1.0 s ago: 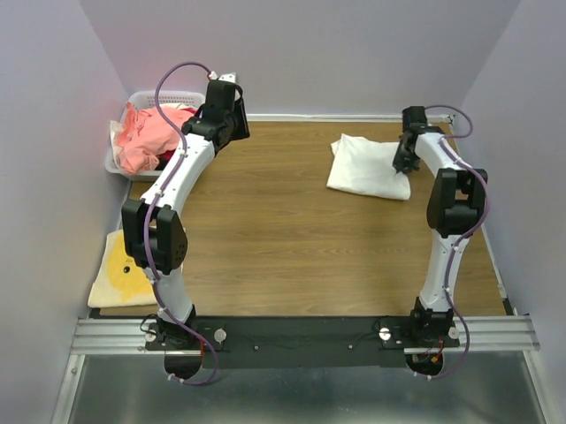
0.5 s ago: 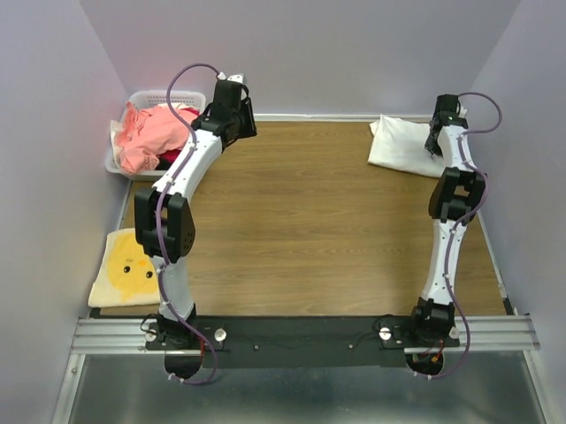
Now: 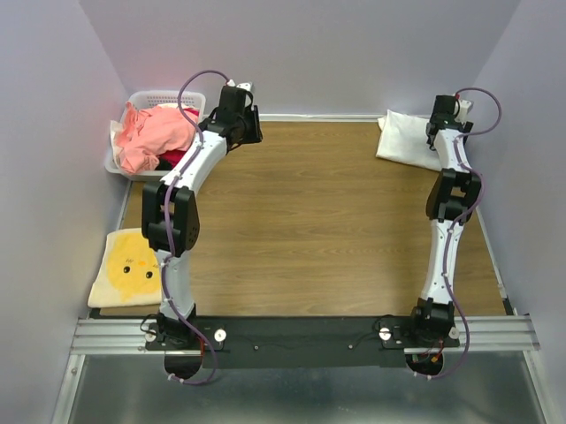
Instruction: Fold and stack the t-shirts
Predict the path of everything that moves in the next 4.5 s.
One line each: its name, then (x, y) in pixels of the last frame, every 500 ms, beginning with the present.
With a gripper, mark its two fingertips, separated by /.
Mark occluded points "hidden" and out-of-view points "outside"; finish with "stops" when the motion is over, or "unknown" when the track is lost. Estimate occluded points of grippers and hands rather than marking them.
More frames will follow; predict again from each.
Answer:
folded white t-shirt: (417, 141) (417, 141) (418, 141) (420, 145) (426, 148) (437, 148) stops
robot's left gripper: (254, 137)/(261, 136) (255, 135)/(262, 135) (252, 141)/(259, 141) (251, 140)/(258, 140) (252, 139)/(259, 139) (252, 139)/(259, 139) (252, 139)/(259, 139) (249, 132)/(256, 132) (243, 139)/(252, 139) (232, 138)/(259, 138)
robot's right gripper: (441, 145)/(459, 151) (423, 130)/(442, 135) (381, 139)/(397, 143) (383, 152)/(398, 156) (393, 158)/(408, 162) (406, 153)/(421, 159) (404, 150)/(422, 158) (403, 128)/(423, 136) (343, 151)/(364, 153) (311, 173)/(332, 171)

